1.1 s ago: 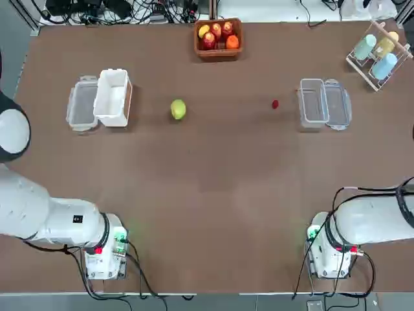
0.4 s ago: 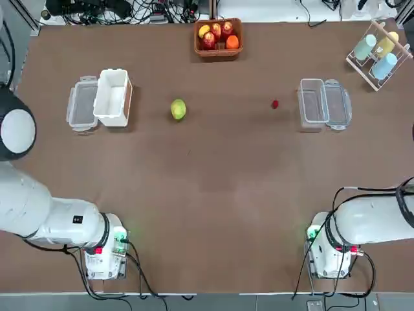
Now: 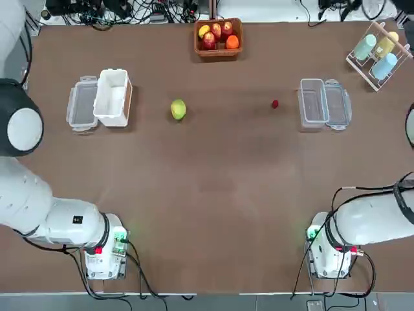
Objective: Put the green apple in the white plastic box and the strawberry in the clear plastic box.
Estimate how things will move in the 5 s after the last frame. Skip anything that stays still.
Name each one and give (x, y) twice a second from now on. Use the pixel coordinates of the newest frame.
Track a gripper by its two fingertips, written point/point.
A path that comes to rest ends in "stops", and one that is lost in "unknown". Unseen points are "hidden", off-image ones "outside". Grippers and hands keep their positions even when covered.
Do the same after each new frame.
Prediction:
green apple: (179, 109) (179, 109) (179, 109) (179, 109) (179, 109) (178, 110) (177, 108) (162, 85) (135, 63) (107, 66) (109, 78)
red strawberry: (275, 104) (275, 104) (275, 104) (275, 104) (275, 104) (275, 104) hidden hidden hidden (285, 96) (308, 83)
left gripper: (97, 16)/(122, 14) (136, 45)/(159, 43) (154, 73)/(174, 70) (163, 98)/(182, 95) (167, 107)/(184, 102) (169, 111)/(185, 106) (169, 110)/(185, 106) (153, 87)/(170, 82) (126, 66)/(144, 60) (97, 69)/(116, 63) (100, 81)/(117, 75)
right gripper: (320, 19)/(343, 20) (291, 51)/(310, 52) (279, 75)/(296, 76) (272, 94)/(288, 95) (269, 100)/(284, 102) (268, 103)/(281, 105) (268, 105)/(280, 107) (270, 106)/(279, 108) (274, 103)/(282, 105) (282, 98)/(289, 98) (305, 86)/(312, 86)

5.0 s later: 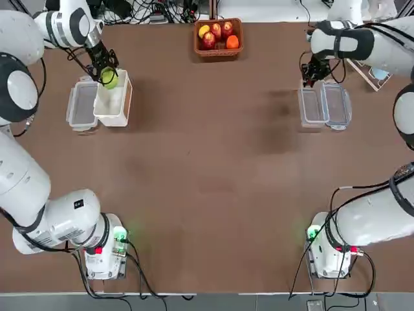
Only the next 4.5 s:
green apple: (109, 78) (114, 91) (118, 102) stops
red strawberry: (308, 83) (315, 90) (315, 95) (312, 111) stops
left gripper: (100, 81)/(117, 75) (98, 82)/(118, 74) (91, 66)/(113, 58) (80, 44)/(102, 37) (72, 24)/(95, 18) (76, 14)/(100, 10) outside outside outside outside
right gripper: (305, 86)/(312, 86) (312, 93)/(319, 93) (312, 97)/(319, 97) (309, 97)/(322, 97) (306, 76)/(323, 76) (304, 52)/(323, 52) (316, 40)/(337, 41) (328, 27)/(351, 29) (336, 20)/(360, 21) (336, 20)/(360, 21)

